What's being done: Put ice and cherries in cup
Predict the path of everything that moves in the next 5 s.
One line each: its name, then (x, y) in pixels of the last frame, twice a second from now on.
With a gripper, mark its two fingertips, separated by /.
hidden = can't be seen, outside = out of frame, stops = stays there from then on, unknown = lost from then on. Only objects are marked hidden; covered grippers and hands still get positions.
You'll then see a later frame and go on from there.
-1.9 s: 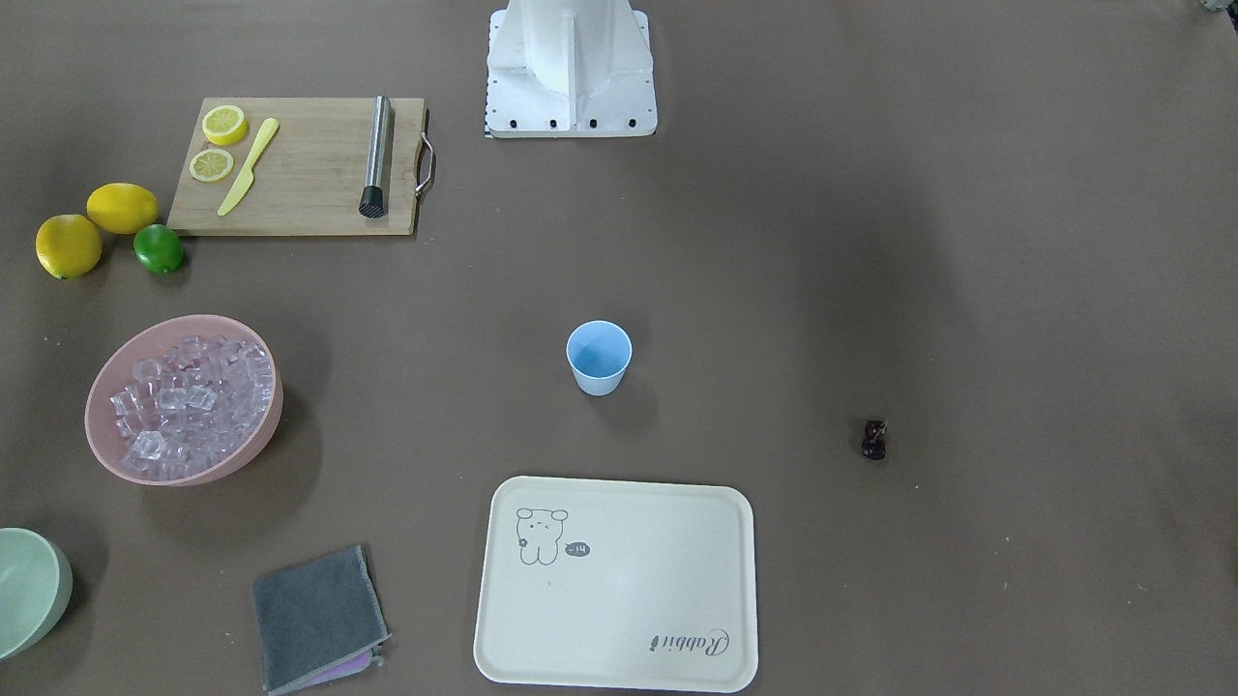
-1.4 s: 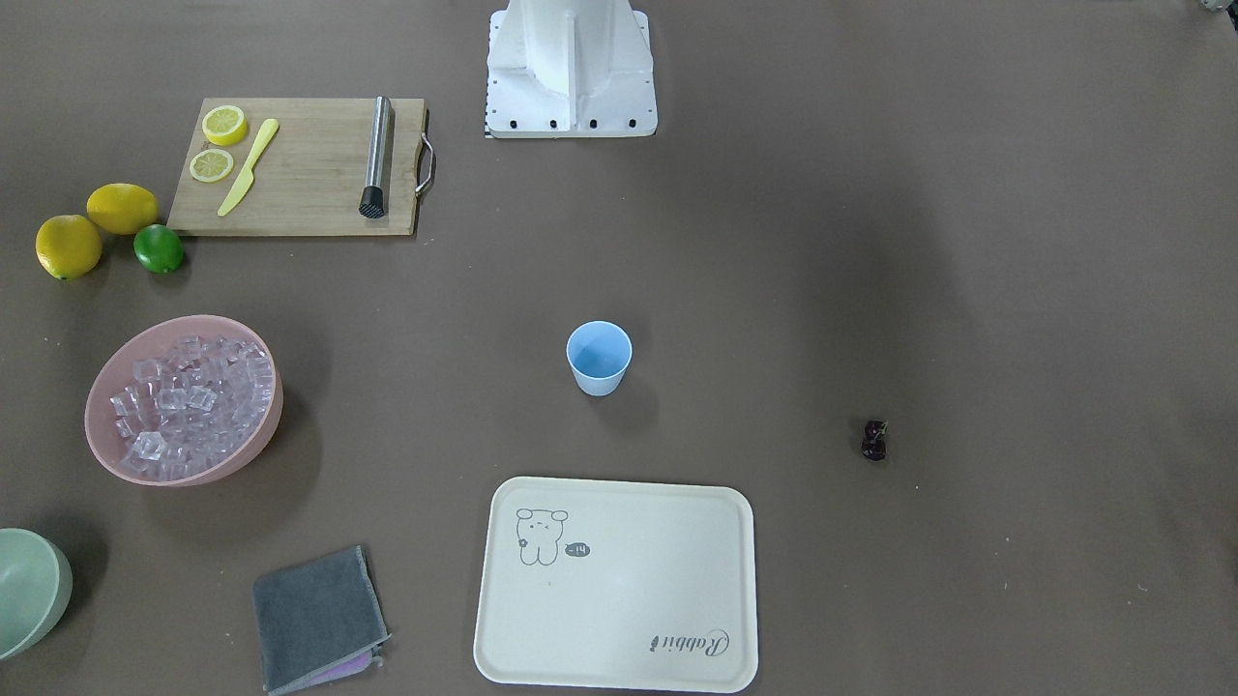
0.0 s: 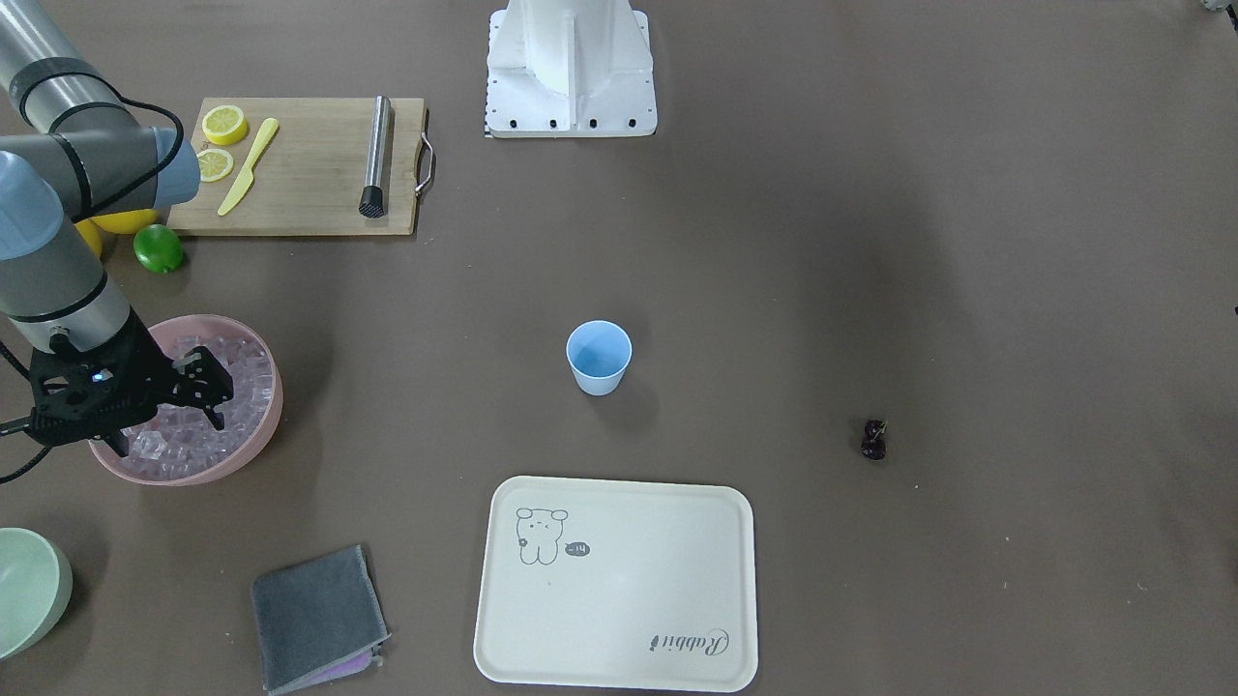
clear ice cube: (168, 443) (168, 443) (168, 443) (168, 443) (167, 435) (166, 425) (168, 415) (344, 394) (520, 373) hidden hidden
robot's right gripper: (221, 428)/(132, 452) (221, 428)/(132, 451) (211, 428)/(126, 449) (205, 433)/(137, 451) (188, 440)/(140, 453) (178, 443)/(152, 449) (187, 420)/(160, 426) (359, 373)/(334, 377) (573, 360)/(550, 363) (612, 375)/(590, 378) (610, 367)/(589, 370)

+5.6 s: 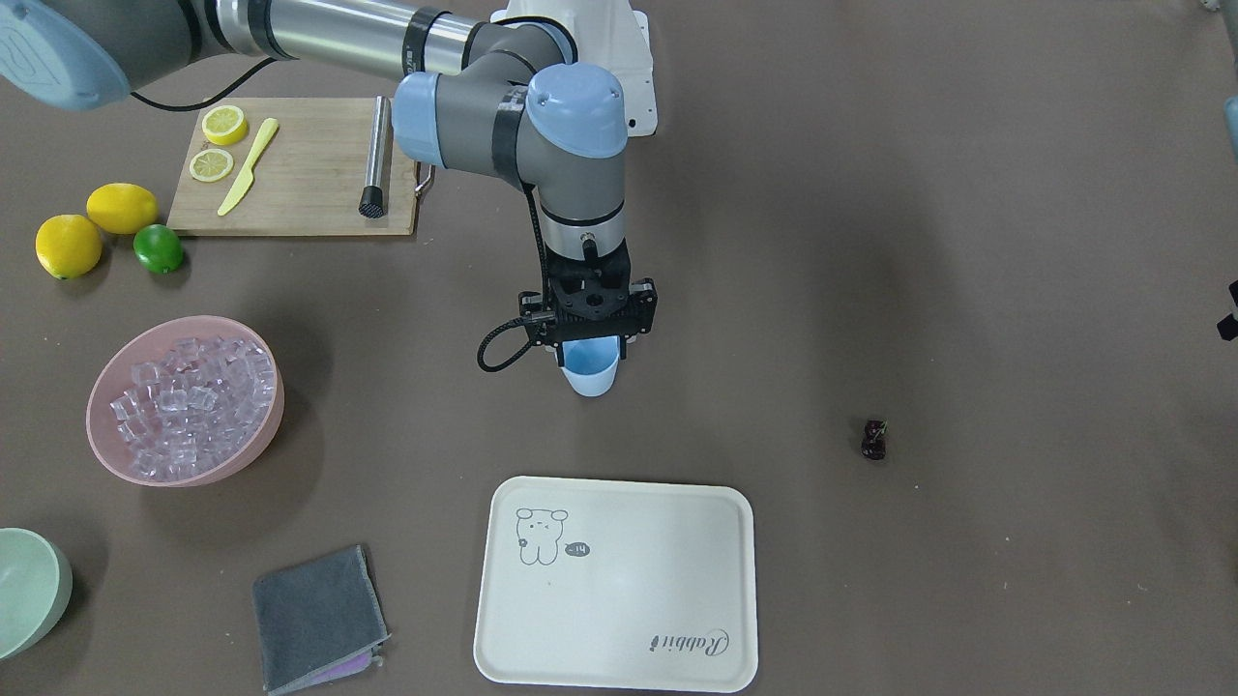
clear ice cube: (170, 402) hidden hidden (170, 402) (170, 402) (170, 402) (170, 402) (169, 403) (166, 405) (163, 407) (212, 408)
robot's right gripper: (619, 354)/(557, 362) (446, 371)/(362, 391) (241, 407)/(156, 440) (173, 404)/(88, 438) (176, 401)/(91, 436) (203, 394)/(121, 427) (203, 390)/(121, 424) (196, 387)/(118, 426) (196, 391)/(125, 426) (180, 404)/(151, 418) (177, 408)/(154, 419)

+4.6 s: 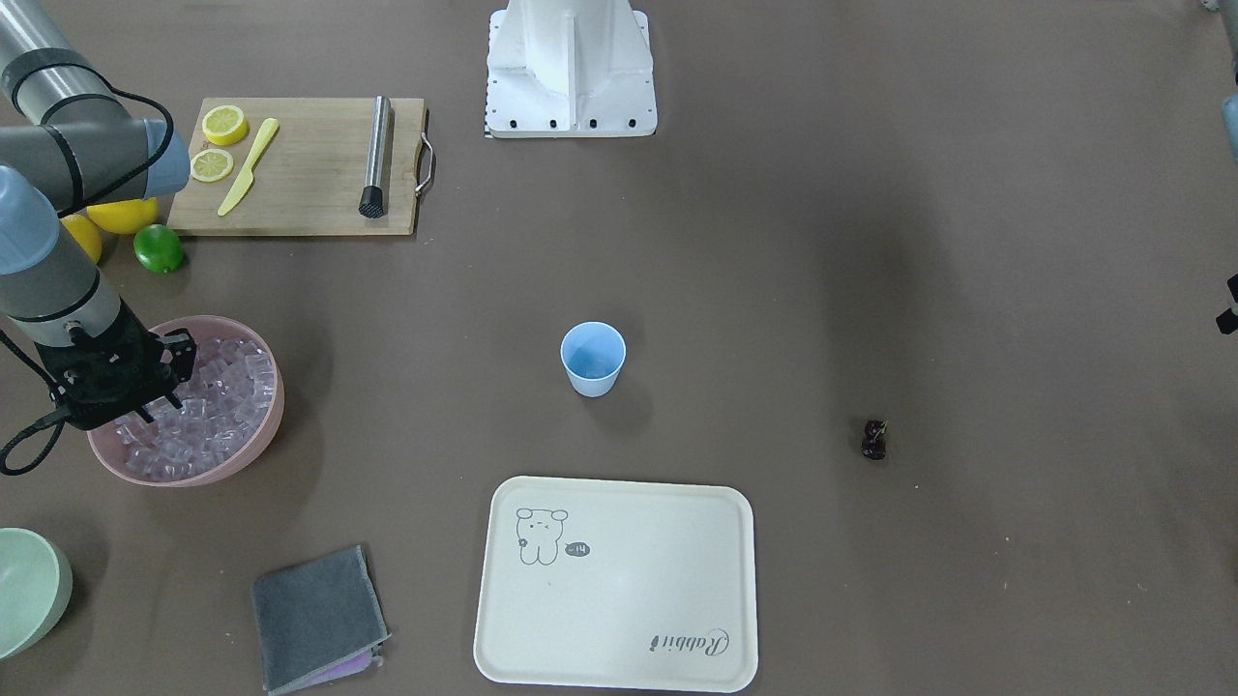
clear ice cube: (163, 408) (228, 408) (299, 404) (437, 363) (574, 322) (588, 327) (593, 336) (594, 354) stops
robot's left gripper: outside/(1226, 326) outside/(1224, 328) outside/(1223, 329) outside/(1222, 329) outside/(1217, 331) outside/(1216, 332) outside/(1207, 338) stops
robot's right gripper: (177, 406)/(155, 417) (180, 411)/(157, 422) (325, 401)/(300, 409) (540, 348)/(516, 352) (596, 326)/(574, 328) (606, 323)/(585, 326) (608, 341)/(587, 344) (623, 346)/(569, 355) (492, 333)/(412, 348) (268, 327)/(184, 354) (197, 373)/(111, 407)

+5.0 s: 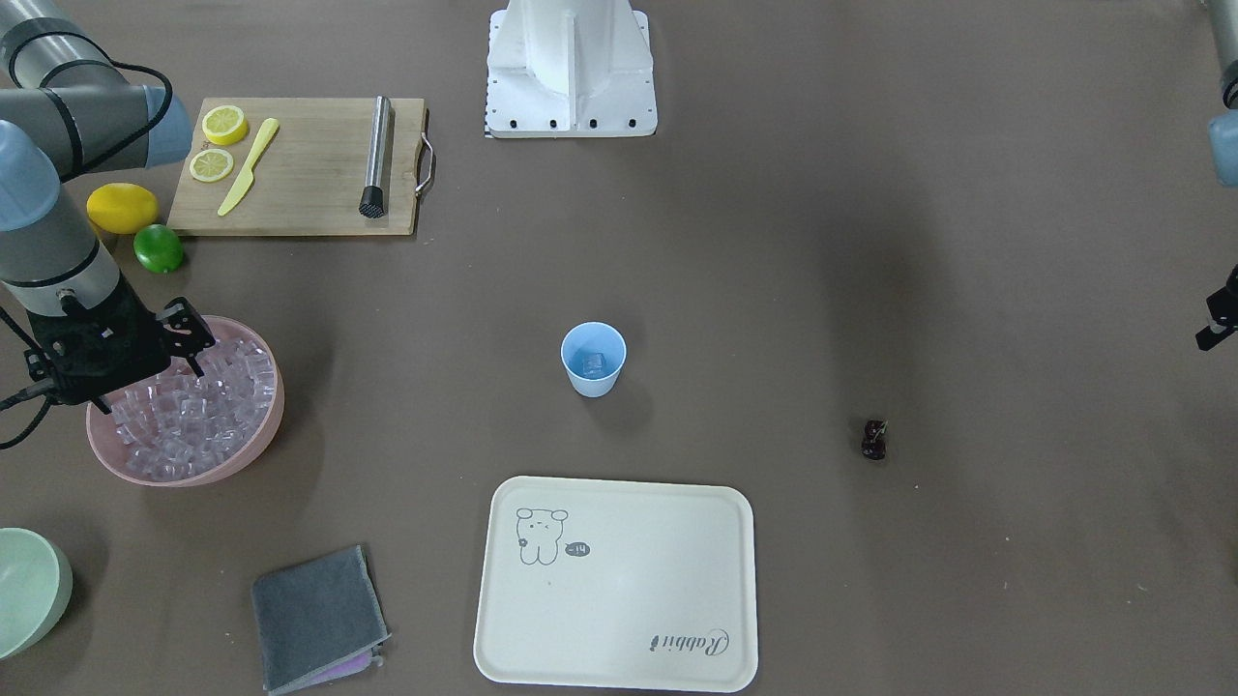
clear ice cube: (193, 408) (193, 408) (193, 408) (193, 409) (192, 409) (191, 410) (190, 415) (221, 406) (252, 397) (286, 388) (412, 364)
robot's right gripper: (198, 375)/(113, 408) (209, 390)/(125, 425) (214, 391)/(132, 425) (216, 392)/(139, 425) (220, 400)/(147, 431) (211, 408)/(158, 431) (210, 409)/(169, 428) (202, 413)/(183, 421) (199, 407)/(179, 417) (301, 383)/(279, 390) (549, 343)/(528, 346)

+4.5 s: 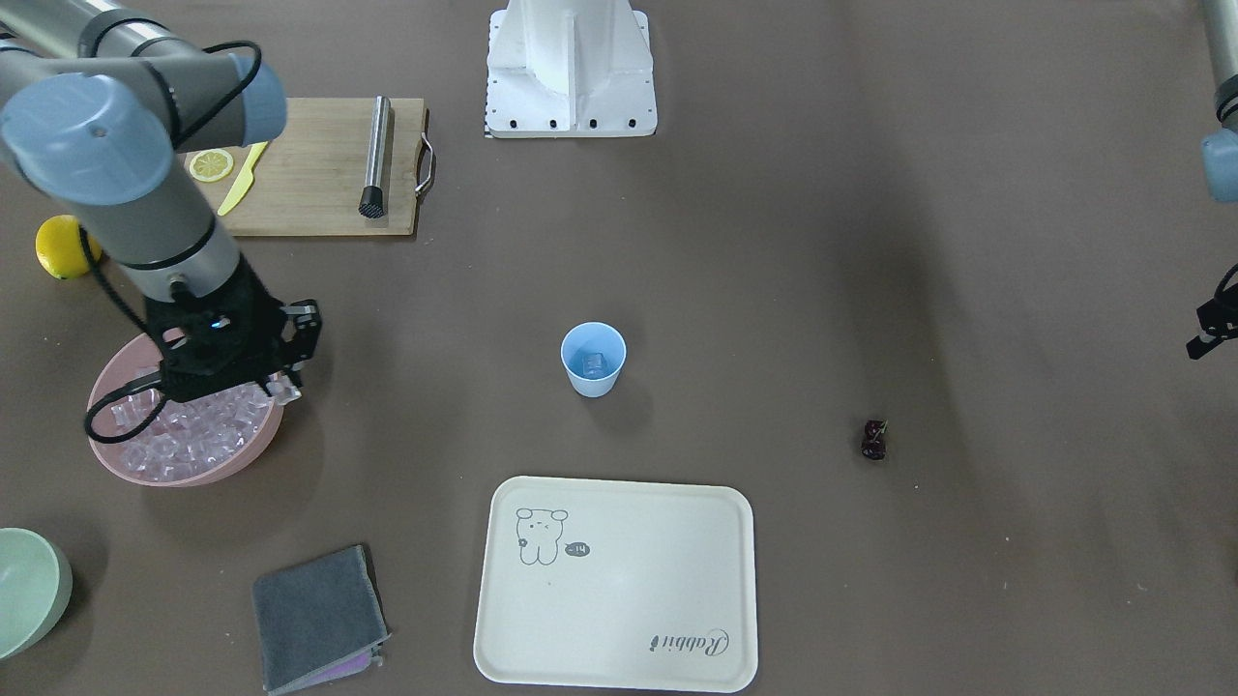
clear ice cube: (282, 389) (408, 365) (534, 341) (590, 338) (590, 350) (590, 362) stops
dark cherries: (874, 439) (874, 439) (874, 439) (874, 439) (874, 439) (874, 439) (874, 439) (874, 439) (874, 439) (874, 439) (842, 430)
robot's left gripper: outside/(1196, 351) outside/(1195, 352) outside/(1173, 357) outside/(1170, 370) outside/(1160, 369) (1156, 421)/(1080, 394) (939, 432)/(870, 411) (897, 430)/(831, 413) (901, 439)/(842, 426) (888, 441)/(855, 434) (873, 440)/(860, 437)
robot's right gripper: (294, 384)/(272, 391) (544, 344)/(523, 347) (599, 327)/(580, 329) (594, 337)/(575, 339) (605, 334)/(570, 337) (586, 329)/(507, 340) (359, 302)/(272, 328) (204, 270)/(123, 310) (103, 235)/(25, 277) (70, 226)/outside (71, 224)/outside

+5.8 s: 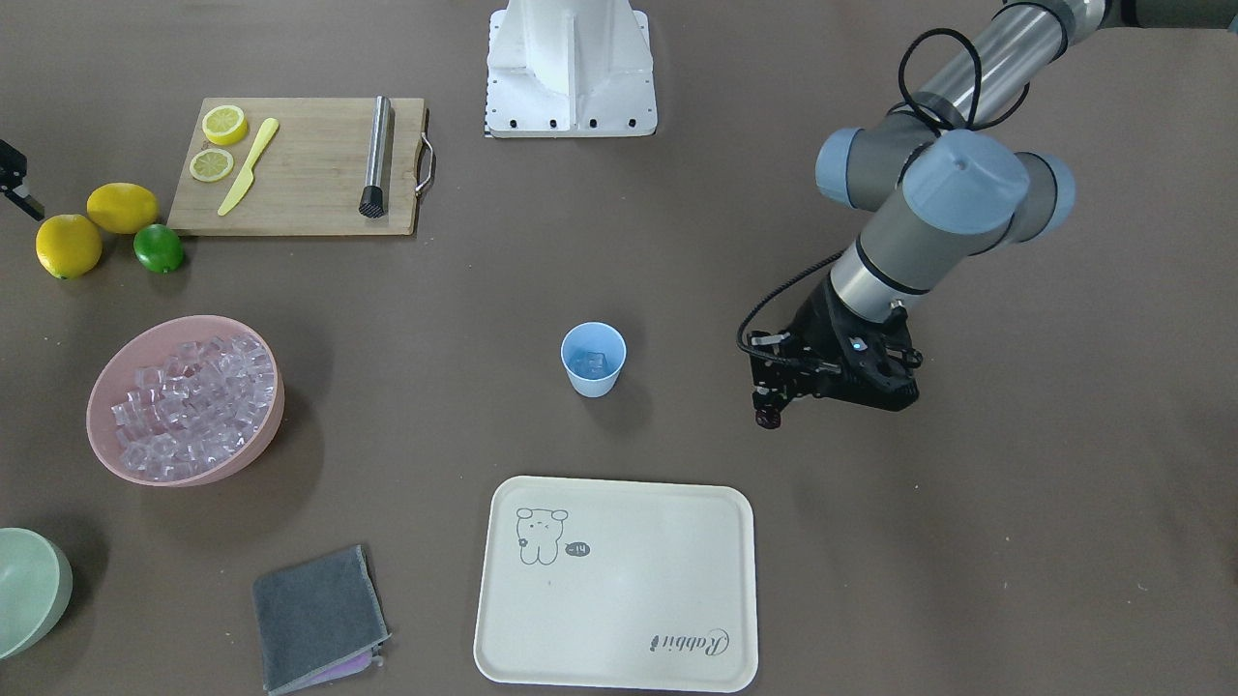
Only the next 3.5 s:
dark cherries: (768, 410) (673, 366) (609, 338) (599, 337) (594, 341) (595, 350) (596, 359) (596, 363)
robot's left gripper: (739, 390)/(724, 387) (655, 354)/(640, 351) (609, 331)/(595, 328) (601, 325)/(587, 322) (616, 331)/(575, 322) (707, 359)/(636, 347) (1014, 381)/(938, 372) outside
robot's right gripper: (24, 220)/outside outside outside outside outside stops

